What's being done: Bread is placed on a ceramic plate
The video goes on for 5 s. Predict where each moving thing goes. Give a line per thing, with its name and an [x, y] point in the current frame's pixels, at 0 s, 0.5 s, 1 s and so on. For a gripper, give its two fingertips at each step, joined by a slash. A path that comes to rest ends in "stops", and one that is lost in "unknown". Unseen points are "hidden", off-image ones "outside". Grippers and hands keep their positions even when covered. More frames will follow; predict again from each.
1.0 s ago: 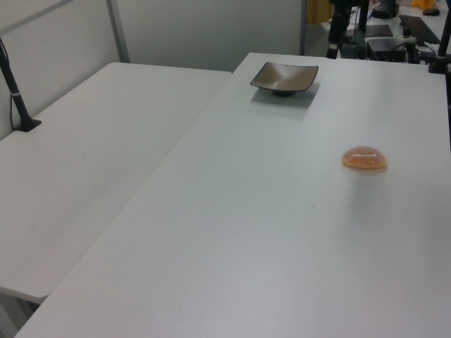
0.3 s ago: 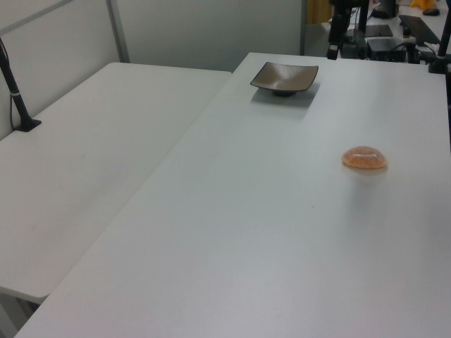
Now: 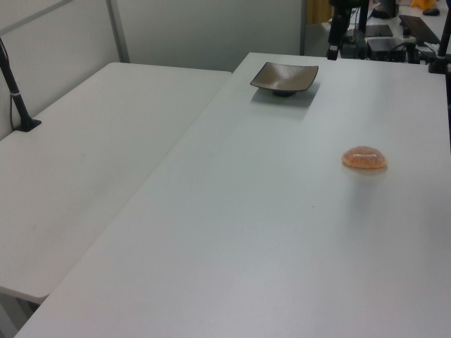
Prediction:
bread roll: [364, 158] [364, 158] [364, 158] [364, 158] [364, 158] [364, 158] [364, 158] [364, 157] [364, 154] [358, 127] [355, 83]
gripper: [338, 49]/[332, 60] [340, 57]/[335, 68] [349, 80]/[347, 93] [378, 109]/[379, 122] [378, 133]/[378, 149] [367, 140]/[367, 157] [366, 147]/[367, 165] [366, 154]/[367, 167] [365, 158]/[366, 162] [359, 132]/[359, 136] [357, 85]/[357, 87]

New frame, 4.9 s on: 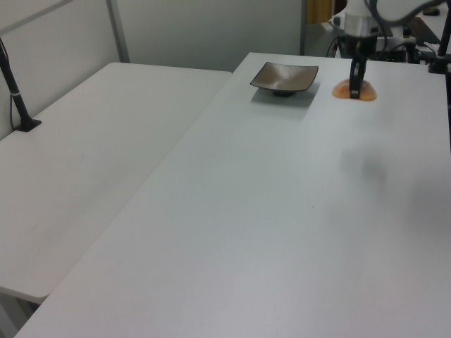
bread roll: [354, 90] [354, 62] [331, 57] [302, 61] [286, 65] [283, 70] [283, 79] stops
gripper: [356, 95]/[355, 98] [356, 68]/[356, 70] [333, 63]/[335, 65] [302, 65]/[303, 69] [285, 66]/[285, 70] [284, 71]/[283, 76] [287, 63]/[284, 81] [289, 40]/[284, 57] [309, 9]/[302, 21] [344, 3]/[332, 4] [358, 11]/[343, 14]

